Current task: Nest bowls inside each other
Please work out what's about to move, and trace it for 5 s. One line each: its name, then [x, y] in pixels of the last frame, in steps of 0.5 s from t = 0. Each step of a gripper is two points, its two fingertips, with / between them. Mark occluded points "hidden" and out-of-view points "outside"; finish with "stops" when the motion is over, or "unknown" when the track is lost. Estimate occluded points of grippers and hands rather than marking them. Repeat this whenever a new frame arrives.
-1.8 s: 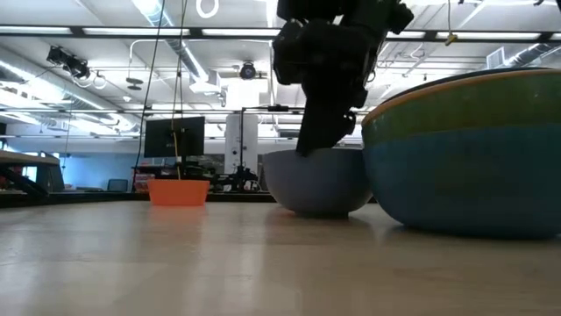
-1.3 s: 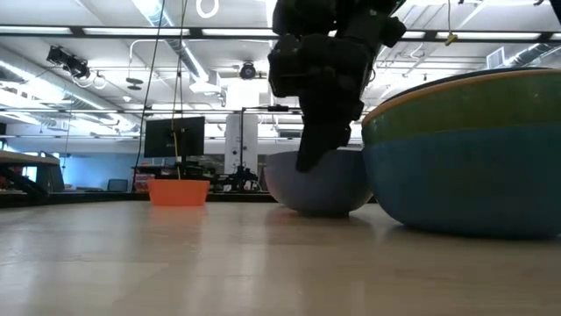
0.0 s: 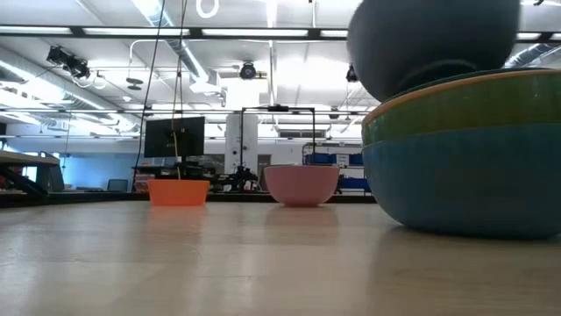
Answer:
gray bowl: [434, 42] [473, 75] [473, 75] [474, 82] [476, 102] [478, 116] stops
robot's left gripper: outside outside outside outside outside outside outside outside [140, 11]/[140, 6] stops
robot's right gripper: outside [465, 16]/[455, 34] outside [449, 13]/[443, 36] [479, 33]/[471, 56] [364, 48]/[366, 56] [289, 96]/[297, 105] [275, 155]/[287, 164] [291, 172]/[300, 174] [301, 179]/[308, 180] [308, 193]/[309, 193]

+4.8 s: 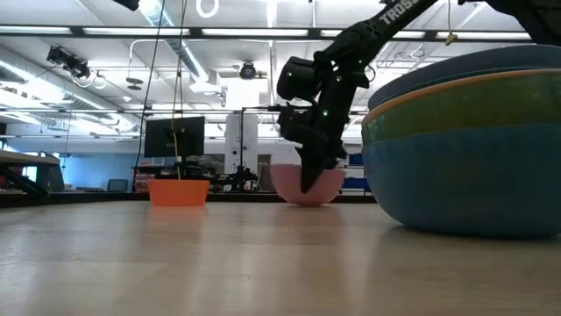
light pink bowl: [307, 185] [319, 180] [351, 94] [402, 40] [471, 42] [476, 62] [473, 53] [472, 52] [472, 62] [472, 78] [473, 93]
robot's left gripper: [140, 10]/[141, 4] [140, 10]/[140, 5] [140, 10]/[140, 5] [140, 10]/[141, 4] [140, 8]/[141, 2] [125, 15]/[124, 8] [112, 23]/[111, 15] [112, 23]/[110, 15] [113, 23]/[111, 15] stops
robot's right gripper: [305, 195]/[310, 196] [307, 185]/[307, 185] [319, 71]/[319, 71] [394, 7]/[394, 7] outside outside/[469, 28] [488, 6]/[467, 49] outside outside outside/[472, 20] outside/[478, 18]

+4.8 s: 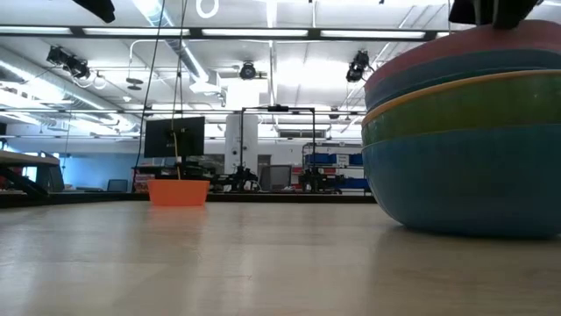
white bowl: hidden hidden hidden hidden hidden [0, 164] [82, 89] [200, 15] [291, 19] [382, 24] [419, 33]
robot's left gripper: [116, 21]/[115, 13] [77, 48]/[77, 43] outside outside outside outside outside outside outside outside outside
robot's right gripper: [507, 25]/[492, 49] outside outside outside outside outside outside outside outside stops

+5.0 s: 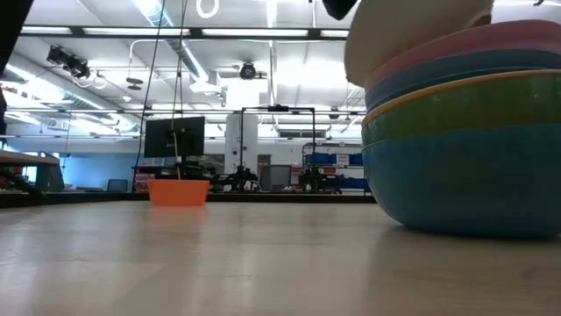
white bowl: [419, 33] [463, 46] [465, 70] stops
robot's left gripper: outside outside outside outside [207, 19]/[205, 17] [165, 70]/[165, 72] [181, 133]/[181, 135] [183, 143]/[183, 140] [169, 170]/[169, 167] [182, 163]/[182, 159] [185, 163]/[185, 155]
robot's right gripper: outside outside outside outside/[473, 3] [520, 16]/[521, 23] outside outside outside outside outside outside

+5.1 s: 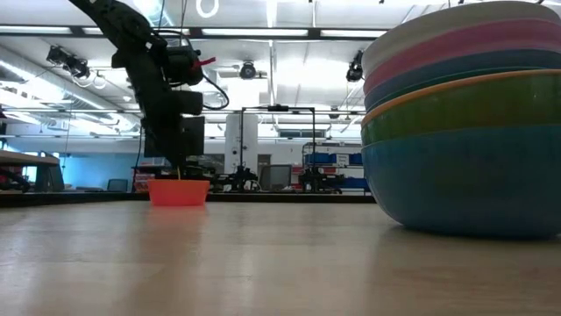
small orange bowl: [178, 192] [178, 192] [178, 192] [181, 190] [222, 155] [294, 23] [332, 4] [386, 1] [410, 34] hidden hidden
robot's left gripper: [180, 167]/[181, 163] [167, 188]/[169, 186] [165, 211]/[166, 211] [183, 201]/[183, 201] [225, 164]/[225, 164] [296, 14]/[296, 14] outside outside outside outside outside
robot's right gripper: outside outside outside outside outside outside outside/[500, 5] [527, 39]/[535, 48] [530, 39]/[538, 48] [534, 38]/[541, 48] outside

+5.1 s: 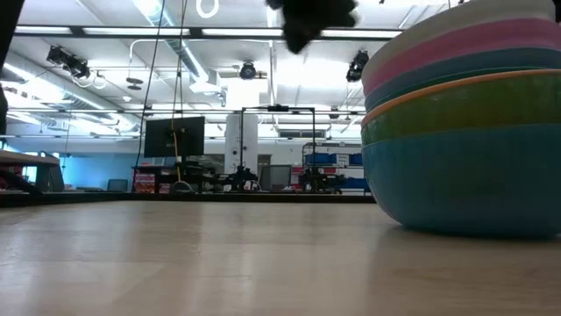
small magenta bowl: hidden hidden hidden hidden hidden hidden hidden [420, 12] [437, 12] hidden hidden
robot's left gripper: [358, 15]/outside [247, 24]/[247, 16] [217, 18]/[217, 11] [212, 10]/[211, 3] stops
robot's right gripper: outside outside [529, 155]/[547, 154] [523, 190]/[543, 191] [534, 212]/[542, 212] [497, 182]/[497, 182] [458, 100]/[458, 100] [428, 52]/[428, 52] [450, 55]/[450, 55] [454, 77]/[454, 77] [451, 76]/[457, 87]

